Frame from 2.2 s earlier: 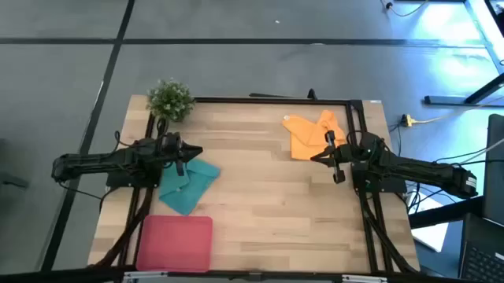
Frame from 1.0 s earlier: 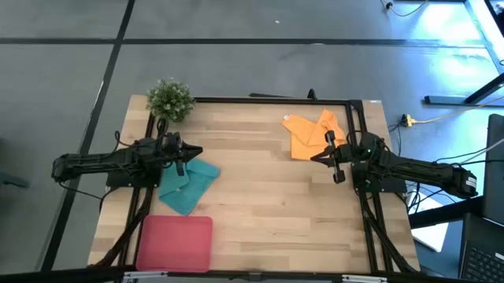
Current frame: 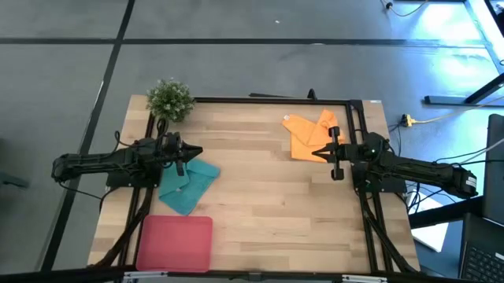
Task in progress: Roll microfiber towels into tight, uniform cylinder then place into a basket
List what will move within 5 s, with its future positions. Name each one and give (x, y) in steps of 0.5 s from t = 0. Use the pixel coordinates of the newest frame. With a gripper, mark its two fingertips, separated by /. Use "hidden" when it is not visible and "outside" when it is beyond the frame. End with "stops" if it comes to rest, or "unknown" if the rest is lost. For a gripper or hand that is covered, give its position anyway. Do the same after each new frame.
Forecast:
robot's left gripper: (203, 149)/(203, 151) (203, 149)/(203, 151) (203, 149)/(203, 151) (203, 151)/(204, 152) (204, 153)/(204, 154) (204, 153)/(204, 154) (201, 148)/(202, 150) (210, 144)/(210, 146) (220, 142)/(220, 144) stops
robot's right gripper: (311, 154)/(311, 153) (312, 151)/(312, 151) (310, 149)/(310, 149) (318, 132)/(318, 132) (329, 128)/(330, 127) (326, 136)/(329, 134) (330, 135)/(335, 132) (331, 138)/(336, 135) (332, 139)/(336, 136) (332, 137)/(332, 137) (319, 122)/(319, 122)

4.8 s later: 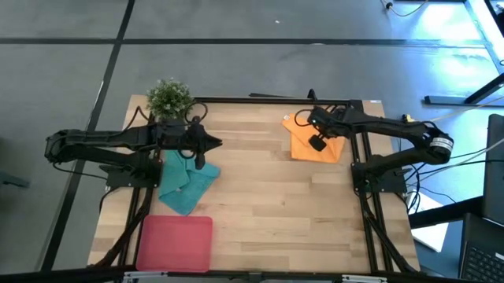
orange microfiber towel: (315, 138) (310, 137) (308, 137) (308, 137) (308, 137) (307, 137) (307, 137) (306, 137) (304, 137) (300, 138) (299, 137)
robot's left gripper: (222, 141)/(223, 144) (227, 143)/(228, 145) (252, 148)/(252, 150) (273, 154)/(274, 158) (285, 158)/(285, 164) (295, 156)/(295, 161) (292, 153)/(293, 158) (292, 154)/(292, 159) (289, 156)/(289, 156) (285, 156)/(285, 156) (277, 138)/(277, 138)
robot's right gripper: (323, 129)/(324, 128) (313, 122)/(313, 122) (308, 123)/(308, 123) (308, 122)/(308, 122) (310, 121)/(310, 121) (310, 122)/(310, 122) (310, 122)/(310, 122) (310, 122)/(310, 121) (310, 122)/(310, 121) (318, 119)/(318, 118) (326, 118)/(326, 118)

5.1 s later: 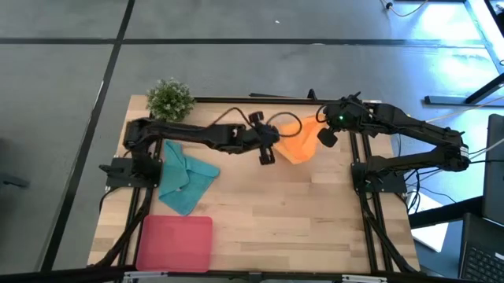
orange microfiber towel: (298, 137) (290, 132) (287, 123) (285, 114) (284, 123) (281, 140) (280, 153) stops
robot's left gripper: (275, 134)/(275, 134) (264, 114)/(264, 114) (246, 96)/(246, 96) (242, 84)/(242, 84) (241, 123)/(241, 123) (248, 156)/(248, 156) (250, 181)/(250, 181) (252, 191)/(252, 191) stops
robot's right gripper: (326, 118)/(326, 118) (326, 118)/(326, 118) (331, 103)/(331, 102) (329, 94)/(329, 94) (331, 119)/(331, 119) (328, 138)/(328, 138) (323, 150)/(323, 150) (321, 153)/(322, 153) (331, 149)/(331, 149) (328, 151)/(328, 151) (325, 151)/(325, 151)

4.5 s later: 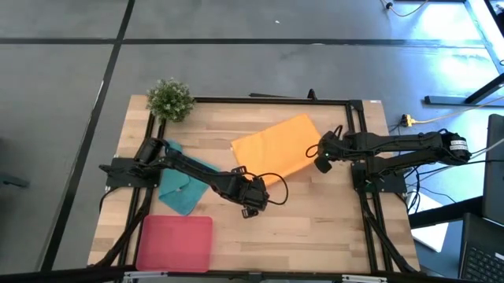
orange microfiber towel: (280, 151) (280, 152) (280, 153) (280, 154) (280, 154) (280, 155) (280, 155) (280, 155) (281, 156) (281, 159) (283, 167)
robot's left gripper: (252, 191)/(252, 191) (253, 193)/(253, 193) (253, 194)/(253, 194) (253, 194)/(253, 194) (253, 195)/(253, 195) (255, 196)/(255, 196) (255, 195)/(256, 198) (253, 184)/(254, 188) (244, 155)/(246, 158) (244, 166)/(246, 169) (252, 187)/(254, 189)
robot's right gripper: (326, 151)/(326, 150) (325, 151)/(325, 151) (325, 151)/(325, 151) (323, 156)/(325, 154) (322, 161)/(326, 156) (321, 153)/(325, 148) (317, 152)/(321, 146) (304, 163)/(307, 158) (309, 170)/(312, 165) (312, 160)/(316, 155) (312, 160)/(316, 155)

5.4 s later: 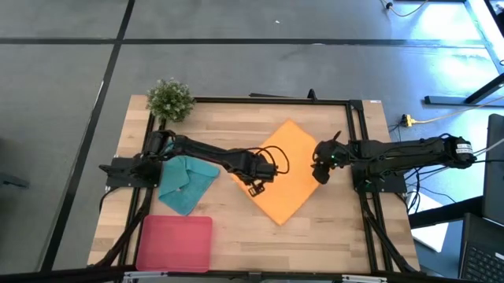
robot's left gripper: (249, 173)/(251, 175) (242, 175)/(244, 177) (244, 184)/(245, 185) (252, 190)/(254, 192) (252, 180)/(253, 182) (252, 189)/(254, 191) (255, 192)/(256, 194) (250, 198)/(250, 201) (246, 211)/(246, 214) stops
robot's right gripper: (312, 168)/(314, 163) (317, 169)/(320, 164) (317, 164)/(321, 158) (312, 155)/(316, 149) (320, 164)/(324, 159) (315, 161)/(319, 156) (311, 154)/(315, 149) (308, 169)/(309, 163) (311, 192)/(309, 185) (311, 207)/(309, 199) (311, 218)/(308, 210)

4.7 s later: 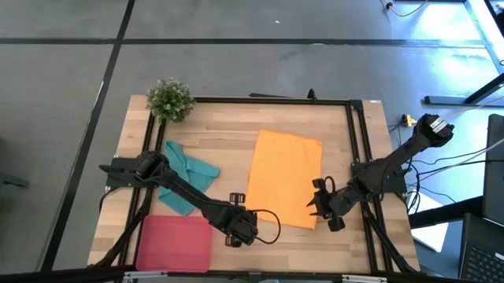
orange microfiber towel: (284, 178) (284, 178) (284, 178) (284, 178) (284, 179) (284, 179) (284, 179) (284, 180) (286, 179) (287, 171) (289, 164)
robot's left gripper: (244, 215)/(243, 221) (246, 209)/(245, 215) (245, 211)/(245, 216) (244, 213)/(244, 213) (245, 214)/(245, 214) (245, 214)/(245, 214) (245, 214)/(245, 214) (245, 214)/(245, 214) (249, 209)/(249, 209) (254, 191)/(254, 191) (255, 162)/(255, 162)
robot's right gripper: (310, 215)/(307, 207) (311, 218)/(308, 211) (313, 221)/(310, 214) (320, 232)/(316, 225) (316, 231)/(312, 224) (314, 233)/(311, 225) (312, 231)/(309, 223) (311, 226)/(311, 225) (314, 225)/(314, 224) (317, 196)/(317, 196) (319, 168)/(319, 168)

